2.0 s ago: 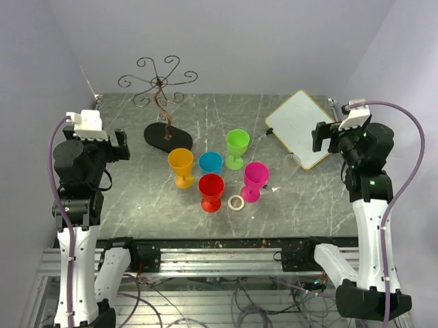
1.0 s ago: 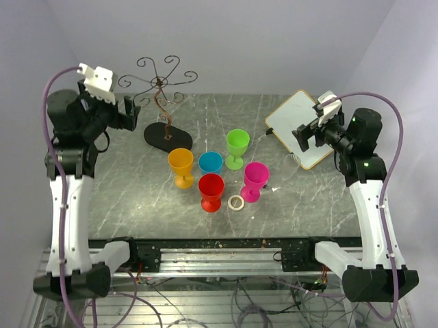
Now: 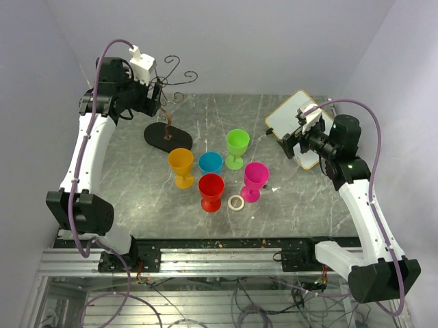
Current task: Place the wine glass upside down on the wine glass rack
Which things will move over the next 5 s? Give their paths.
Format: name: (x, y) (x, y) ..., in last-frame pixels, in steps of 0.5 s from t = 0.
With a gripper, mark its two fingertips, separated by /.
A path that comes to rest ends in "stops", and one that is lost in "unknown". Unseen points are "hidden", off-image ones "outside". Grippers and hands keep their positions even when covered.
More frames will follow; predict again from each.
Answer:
wire wine glass rack with black base: (163, 111) (162, 112) (155, 123) stops
green wine glass: (237, 148) (237, 148) (237, 148) (237, 148) (237, 148) (237, 148) (237, 148) (246, 114) (247, 80) (232, 60) (220, 62)
robot's left gripper: (142, 95)/(162, 105) (140, 98)/(155, 106) (135, 110)/(151, 117) (136, 112)/(152, 118) (132, 114)/(156, 125) (123, 104)/(149, 120) (125, 101)/(150, 117) (119, 99)/(146, 112) (118, 84)/(145, 94) (151, 74)/(170, 80) (177, 74)/(187, 75)
robot's right gripper: (278, 140)/(298, 122) (277, 140)/(298, 122) (277, 140)/(297, 123) (274, 143)/(293, 126) (262, 143)/(280, 126) (247, 135)/(257, 128) (243, 135)/(245, 134) (253, 104)/(254, 103) (280, 48)/(281, 47) (254, 43)/(255, 43) (240, 48)/(240, 47)

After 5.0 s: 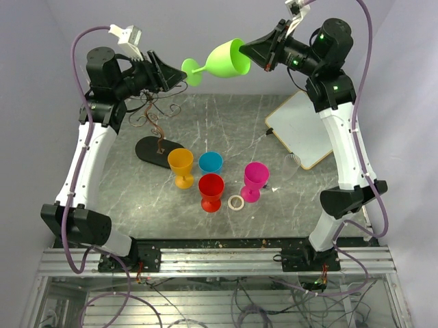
green wine glass: (220, 61) (217, 66) (211, 74) (161, 58) (73, 54) (58, 81) (100, 96) (125, 101) (137, 101) (141, 96) (135, 97)
robot's left gripper: (177, 74)/(187, 75) (184, 76)/(188, 76) (184, 77)/(184, 77) (134, 59)/(134, 59) (32, 55)/(32, 55) (31, 70)/(31, 70) (87, 76)/(87, 76) (116, 75)/(116, 75) (131, 79)/(131, 79) (134, 75)/(134, 75) (129, 72)/(129, 72)
robot's right gripper: (241, 47)/(241, 47) (235, 53)/(236, 52) (232, 61)/(241, 51) (245, 71)/(267, 51) (253, 110)/(273, 91) (255, 132)/(272, 113) (255, 134)/(271, 114) stops

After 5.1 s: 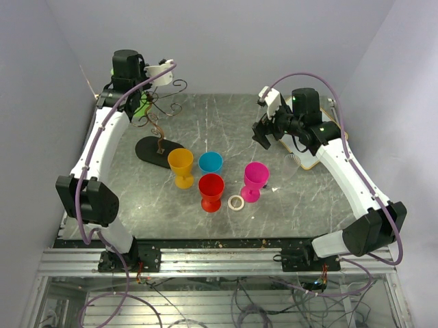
pink wine glass: (255, 181) (255, 181) (255, 181) (255, 181) (255, 181) (255, 181) (255, 181) (254, 177) (247, 142) (241, 103) (227, 85)
robot's left gripper: (128, 72)/(128, 72) (126, 77)/(126, 77) (126, 80)/(126, 81) (128, 82)/(130, 86) (125, 81)/(132, 91) (118, 77)/(141, 98) (123, 81)/(147, 100) (123, 83)/(147, 103) (130, 84)/(153, 103) (149, 79)/(170, 91) (178, 91)/(192, 95)
robot's right gripper: (253, 137)/(268, 117) (253, 137)/(268, 117) (253, 137)/(268, 118) (253, 138)/(268, 118) (252, 138)/(267, 119) (256, 155)/(267, 137) (256, 167)/(261, 157) (257, 168)/(258, 166) (251, 134)/(252, 133) (252, 91)/(253, 90) (242, 74)/(243, 73)

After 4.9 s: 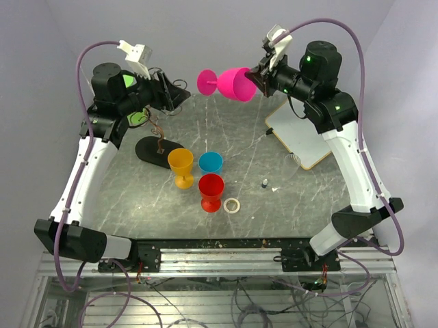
pink wine glass: (229, 84) (219, 89) (217, 91) (217, 91) (192, 75) (143, 39) (125, 38) (142, 52) (150, 71) (151, 81) (154, 86)
robot's left gripper: (176, 89)/(190, 94) (185, 91)/(193, 93) (191, 92)/(191, 92) (190, 96)/(190, 96) (163, 81)/(163, 81) (103, 36)/(103, 36) (93, 30)/(93, 30) (123, 37)/(123, 37) (136, 57)/(136, 57) (136, 62)/(136, 62) (143, 68)/(143, 68)
robot's right gripper: (245, 73)/(246, 73) (235, 78)/(235, 77) (234, 79)/(234, 78) (234, 79)/(235, 78) (231, 94)/(249, 72) (247, 101)/(269, 78) (263, 110)/(284, 89) (266, 110)/(287, 89) stops

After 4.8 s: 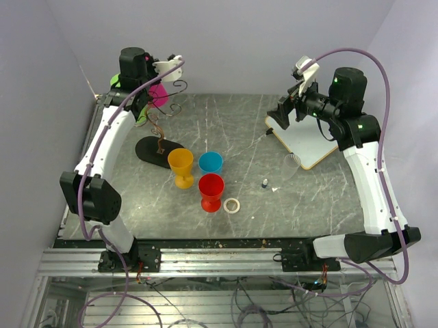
pink wine glass: (153, 84) (157, 89) (163, 92) (166, 87) (167, 86) (164, 91) (161, 93) stops
robot's left gripper: (140, 65)/(140, 65) (147, 69)/(147, 69) (154, 72)/(154, 72) (160, 66)/(160, 66) (155, 68)/(155, 68) (155, 72)/(155, 73) (155, 72)/(157, 77) (155, 73)/(160, 82) (152, 68)/(170, 91) (152, 85)/(174, 104) (137, 83)/(163, 101)
robot's right gripper: (268, 111)/(287, 91) (269, 112)/(289, 92) (271, 111)/(290, 92) (271, 111)/(291, 92) (271, 111)/(291, 92) (272, 111)/(291, 92) (273, 112)/(292, 93) (276, 111)/(296, 92) (273, 119)/(292, 99) (232, 150)/(242, 130) (213, 162)/(220, 148)

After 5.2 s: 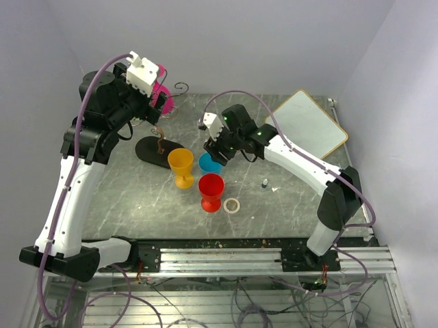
blue wine glass: (211, 169) (217, 164) (247, 134) (264, 115) (262, 105) (248, 93) (242, 83) (239, 81) (224, 79) (173, 67) (116, 63)
robot's left gripper: (137, 83)/(163, 101) (136, 83)/(162, 99) (126, 78)/(154, 89) (137, 78)/(161, 85) (154, 82)/(175, 89) (183, 88)/(201, 93) (200, 90)/(212, 91) (213, 93)/(214, 93) (209, 93)/(209, 93) (147, 70)/(147, 70) (55, 73)/(55, 73)
robot's right gripper: (213, 160)/(219, 148) (214, 155)/(215, 155) (247, 125)/(248, 124) (283, 103)/(284, 103) (277, 95)/(278, 94) (262, 80)/(263, 80) (259, 68)/(260, 68) (255, 67)/(256, 67) (252, 74)/(259, 68) (255, 82)/(273, 64) (255, 126)/(269, 109)

